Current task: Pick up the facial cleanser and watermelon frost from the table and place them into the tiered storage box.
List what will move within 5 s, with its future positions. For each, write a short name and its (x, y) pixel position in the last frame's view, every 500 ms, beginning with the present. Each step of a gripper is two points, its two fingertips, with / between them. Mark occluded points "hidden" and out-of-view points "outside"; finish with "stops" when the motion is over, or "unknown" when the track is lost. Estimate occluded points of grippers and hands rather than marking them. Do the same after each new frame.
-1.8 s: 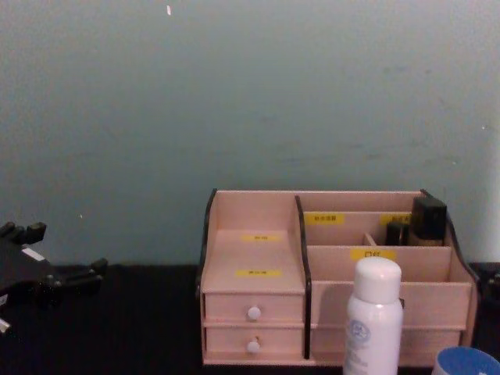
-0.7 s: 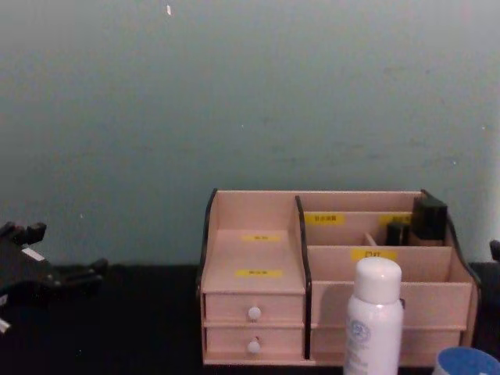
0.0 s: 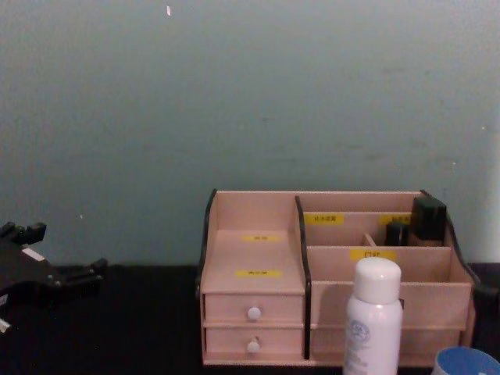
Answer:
white spray bottle: (373, 342) (373, 342) (373, 342) (373, 342) (373, 342) (372, 343) (371, 339) (372, 310) (371, 264) (368, 193) (362, 170)
right gripper: (478, 298)/(498, 258) (429, 338)/(460, 287) (395, 358)/(424, 307) (367, 361)/(397, 312) (357, 360)/(387, 313) (354, 357)/(382, 315) (356, 345)/(378, 312) (357, 315)/(380, 283) (356, 268)/(380, 241) (352, 193)/(377, 176) (347, 168)/(371, 156)

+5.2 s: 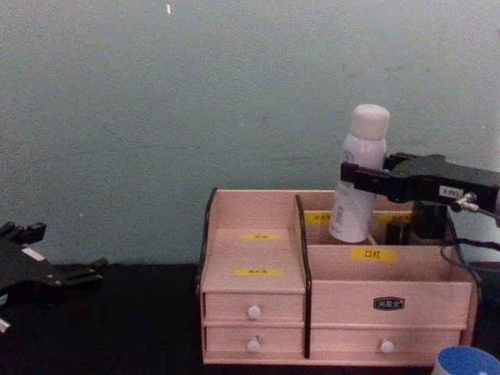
white spray bottle: (359, 173) (352, 190) (348, 210) (348, 214) (347, 220) stops
right gripper: (345, 172)/(368, 160) (337, 187)/(360, 176) (333, 209)/(356, 196) (332, 213)/(355, 200) (328, 215)/(359, 198) (330, 205)/(369, 187) (379, 195)/(419, 175) (429, 229)/(466, 206) (452, 302)/(491, 274) (451, 355)/(497, 328) (449, 373)/(496, 352)

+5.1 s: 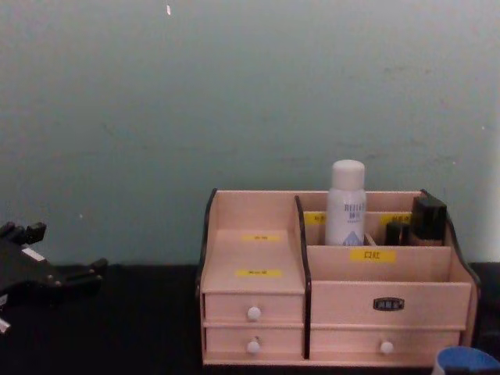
clear jar with blue lid: (466, 372) (466, 372) (466, 372) (464, 373) (463, 373) (414, 325) (364, 277) (318, 247) (274, 222) (259, 228) (259, 233)
right gripper: (449, 373)/(496, 355) outside outside outside outside outside (349, 259)/(377, 233) (312, 238)/(340, 216) (266, 213)/(292, 195) (248, 219)/(275, 202) (248, 223)/(277, 207)

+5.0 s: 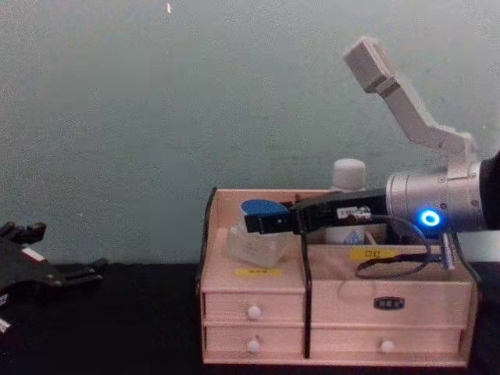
right gripper: (248, 223)/(277, 207) (248, 223)/(277, 207) (247, 224)/(280, 206) (249, 212)/(289, 193) (291, 196)/(330, 179) (346, 204)/(381, 186) outside outside outside outside outside

